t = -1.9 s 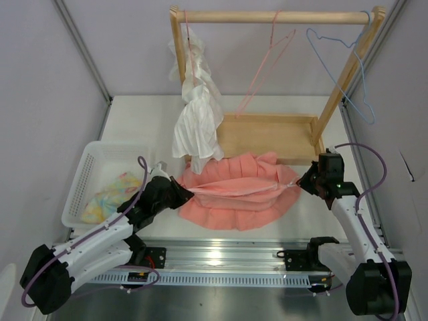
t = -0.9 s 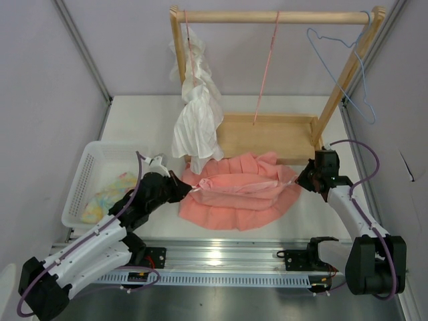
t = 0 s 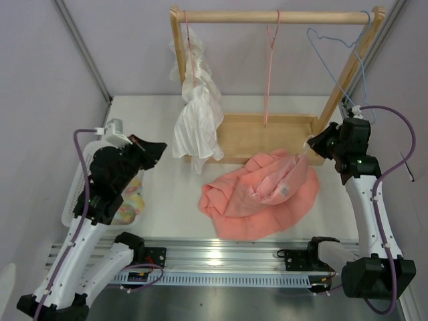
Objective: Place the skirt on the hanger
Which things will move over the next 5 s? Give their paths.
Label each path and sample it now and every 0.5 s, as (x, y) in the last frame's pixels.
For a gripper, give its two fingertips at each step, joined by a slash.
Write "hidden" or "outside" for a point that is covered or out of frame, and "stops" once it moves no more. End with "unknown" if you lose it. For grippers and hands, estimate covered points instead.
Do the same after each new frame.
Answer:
pink skirt: (261, 195) (259, 199) (259, 199) (259, 198) (256, 196) (249, 197) (243, 193) stops
robot's left gripper: (167, 144)/(167, 144) (224, 191)/(229, 193) (273, 223)/(278, 228) (265, 225)/(272, 231) (237, 223)/(240, 225) (212, 208)/(212, 208) (214, 184)/(214, 184) (216, 208)/(216, 208) (212, 216)/(219, 220) (217, 233)/(217, 233) (212, 215)/(212, 215)
robot's right gripper: (310, 141)/(310, 141) (285, 170)/(285, 170) (287, 169)/(287, 169) (287, 168)/(287, 168) (286, 169)/(286, 169) (284, 171)/(284, 171) (269, 181)/(269, 181) (248, 194)/(248, 194) (236, 194)/(236, 194) stops

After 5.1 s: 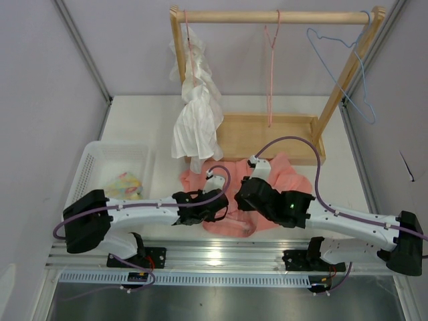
robot's left gripper: (211, 211)/(211, 211) (207, 201)/(207, 201) (208, 203)/(209, 203) (207, 202)/(211, 203) (212, 213)/(215, 215) (211, 213)/(216, 217) (208, 209)/(214, 213) (213, 202)/(218, 206) (217, 207)/(220, 210) stops
robot's right gripper: (236, 196)/(236, 196) (229, 204)/(229, 204) (220, 207)/(220, 207) (213, 205)/(213, 205) (213, 202)/(213, 202) (214, 202)/(214, 202) (214, 201)/(214, 201) (216, 201)/(216, 201) (216, 201)/(216, 201) (221, 201)/(221, 201) (221, 202)/(221, 202)

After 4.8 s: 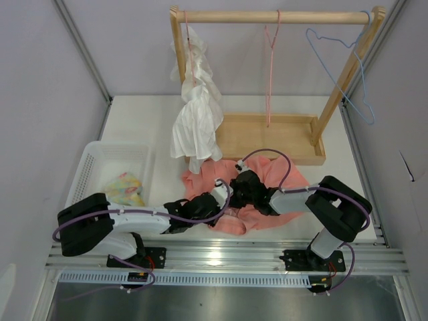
pink skirt: (243, 193) (243, 193) (243, 193) (243, 193) (245, 193) (243, 195) (239, 193) (239, 193) (254, 197) stops
robot's left gripper: (220, 209)/(223, 213) (216, 203)/(221, 207) (217, 204)/(221, 208) (219, 208)/(220, 209) (224, 203)/(224, 203) (212, 186)/(212, 186) (176, 155)/(176, 155) (152, 151)/(152, 151) (174, 177)/(174, 177) (200, 182)/(200, 182) (220, 159)/(224, 161)
robot's right gripper: (221, 202)/(221, 202) (221, 202)/(221, 202) (221, 202)/(221, 202) (221, 202)/(221, 202) (223, 202)/(223, 202) (237, 184)/(237, 184) (279, 139)/(279, 139) (316, 124)/(316, 124) (299, 148)/(299, 148) (264, 158)/(264, 158) (268, 157)/(268, 157)

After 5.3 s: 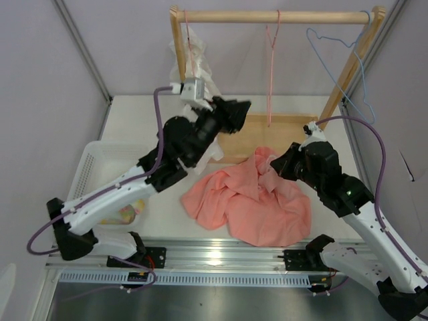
pink wire hanger: (271, 69) (271, 69) (271, 54) (269, 66) (272, 58) (259, 78) (243, 155) (226, 199) (219, 202) stops
robot's left gripper: (238, 102)/(250, 103) (274, 60)/(294, 60) (261, 53)/(280, 52) (265, 46)/(269, 45) (272, 40)/(272, 40) (264, 35)/(264, 35) (232, 121)/(232, 121) (210, 187)/(213, 188) (190, 216)/(196, 212) (196, 213)/(200, 207) (196, 212)/(201, 207)
robot's right gripper: (272, 162)/(272, 162) (277, 165)/(277, 165) (276, 168)/(276, 168) (276, 168)/(276, 168) (276, 167)/(276, 167) (280, 164)/(280, 164) (282, 162)/(282, 162) (278, 168)/(278, 168) (276, 170)/(276, 170) stops

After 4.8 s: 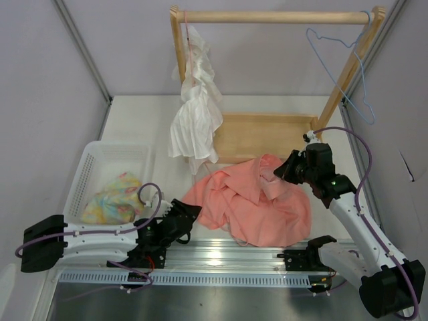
pink wire hanger: (219, 203) (220, 203) (220, 203) (217, 201) (217, 199) (224, 204) (227, 207) (229, 209) stops
robot's left gripper: (195, 212)/(200, 207) (197, 213)/(201, 207) (201, 209)/(203, 205) (204, 195)/(205, 194) (209, 192)/(209, 192) (221, 196)/(221, 196) (219, 209)/(219, 209) (213, 209)/(213, 209) (214, 210)/(214, 210) (218, 207)/(218, 207) (221, 207)/(221, 207)
robot's right gripper: (275, 171)/(275, 171) (275, 171)/(275, 171) (275, 171)/(275, 171) (274, 172)/(274, 172) (274, 172)/(274, 172) (276, 171)/(276, 171) (273, 160)/(273, 160) (277, 162)/(277, 162) (278, 165)/(278, 165) stops

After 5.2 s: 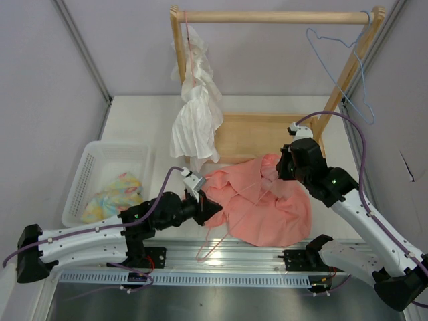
pink wire hanger: (233, 208) (232, 205) (235, 203) (242, 203) (257, 200) (268, 199) (271, 199) stops
robot's left gripper: (222, 206)/(222, 206) (222, 201)/(222, 201) (224, 196)/(224, 196) (236, 199)/(236, 199) (252, 191)/(252, 191) (265, 191)/(265, 191) (269, 192)/(269, 192) (266, 192)/(266, 192) (270, 193)/(270, 193) (266, 189)/(272, 193) (246, 182)/(255, 187)
robot's right gripper: (277, 166)/(277, 166) (277, 167)/(277, 167) (278, 168)/(278, 168) (278, 169)/(278, 169) (284, 178)/(284, 178) (282, 180)/(299, 183) (284, 180)/(309, 186) (296, 174)/(318, 186) (274, 165)/(292, 174) (275, 172)/(288, 177) (268, 182)/(275, 183)

